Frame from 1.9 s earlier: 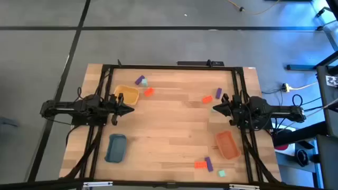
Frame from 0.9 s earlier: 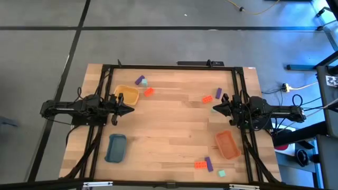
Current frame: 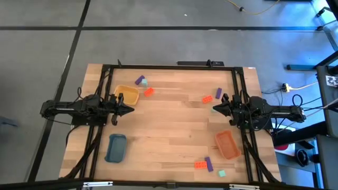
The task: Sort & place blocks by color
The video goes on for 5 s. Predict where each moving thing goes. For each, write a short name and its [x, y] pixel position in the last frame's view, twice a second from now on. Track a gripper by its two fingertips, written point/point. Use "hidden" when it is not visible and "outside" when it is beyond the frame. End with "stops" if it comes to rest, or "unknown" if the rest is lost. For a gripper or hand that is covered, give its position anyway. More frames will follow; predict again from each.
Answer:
robot's right gripper: [213, 108]/[213, 108] [213, 108]/[213, 108] [213, 108]/[213, 108] [213, 108]/[213, 108] [213, 108]/[213, 108] [214, 104]/[213, 104] [226, 84]/[226, 84] [216, 78]/[217, 78] [215, 85]/[223, 86] [219, 84]/[228, 85] [219, 88]/[227, 90]

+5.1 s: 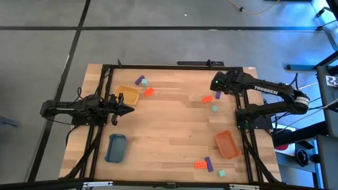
purple block: [219, 93] [219, 93] [219, 93] [219, 93] hidden hidden [202, 92] [199, 99] [199, 99] [198, 97] [190, 96]
robot's left gripper: [134, 110]/[134, 110] [134, 110]/[134, 110] [134, 110]/[134, 110] [134, 110]/[134, 110] [134, 110]/[134, 110] [134, 110]/[134, 110] [135, 108]/[135, 108] [126, 100]/[126, 100] [118, 86]/[118, 86] [139, 85]/[139, 90] [158, 90]/[158, 96]
robot's right gripper: [219, 90]/[227, 92] [219, 91]/[226, 95] [217, 91]/[224, 94] [217, 93]/[224, 96] [219, 95]/[224, 96] [217, 96]/[220, 96] [200, 94]/[201, 93] [197, 102]/[198, 100] [198, 100]/[198, 98] [198, 98]/[197, 96] [190, 97]/[190, 94]

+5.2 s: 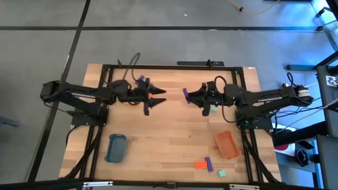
purple block: [186, 96] [179, 100] [178, 101] [176, 99] [167, 94] [149, 94] [134, 86] [125, 86] [126, 96] stops
robot's left gripper: [167, 92]/[167, 99] [180, 95]/[180, 103] [180, 95]/[180, 102] [180, 97]/[180, 100] [168, 92]/[168, 95] [148, 91]/[147, 94] [142, 84]/[143, 87] [126, 87]/[128, 89] [127, 93]/[129, 95] stops
robot's right gripper: [185, 99]/[185, 96] [178, 103]/[178, 99] [178, 104]/[178, 100] [178, 104]/[178, 100] [185, 105]/[185, 96] [191, 101]/[191, 91] [191, 100]/[191, 91] [190, 100]/[191, 91] stops

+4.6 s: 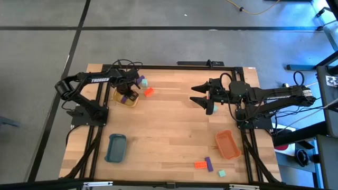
robot's left gripper: [126, 95]/[129, 97] [126, 94]/[130, 96] [135, 76]/[139, 79] [141, 82]/[141, 86] [141, 81]/[141, 86] [141, 81]/[141, 86] [139, 64]/[142, 67] [134, 78]/[138, 81] [135, 79]/[139, 83] stops

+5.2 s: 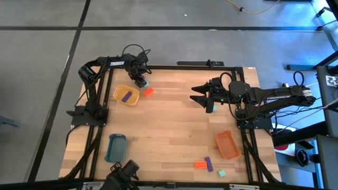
purple block: [140, 80] [141, 77] [142, 75] [147, 83] [149, 91] [141, 77] [133, 87] hidden hidden hidden hidden
robot's left gripper: [136, 81]/[139, 84] [134, 73]/[136, 74] [141, 64]/[142, 66] [150, 88]/[150, 92] [154, 97]/[154, 100] [147, 84]/[149, 87] [126, 90]/[128, 91] [127, 101]/[129, 102] [128, 102]/[130, 103] [127, 101]/[131, 103] [130, 91]/[133, 95]

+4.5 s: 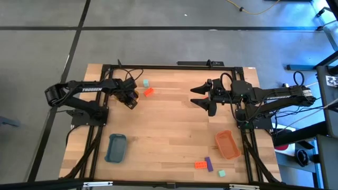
robot's left gripper: [127, 101]/[131, 103] [130, 91]/[133, 95] [140, 75]/[141, 79] [141, 85]/[141, 92] [142, 88]/[142, 93] [143, 91]/[143, 91] [143, 90]/[143, 90] [143, 96]/[143, 96] stops
robot's right gripper: [191, 100]/[191, 90] [191, 100]/[191, 90] [191, 99]/[191, 90] [191, 99]/[191, 89] [191, 99]/[191, 89] [191, 100]/[190, 92] [199, 152]/[202, 142] [206, 176]/[216, 171] [204, 171]/[214, 166] [207, 167]/[215, 163] [213, 165]/[216, 163]

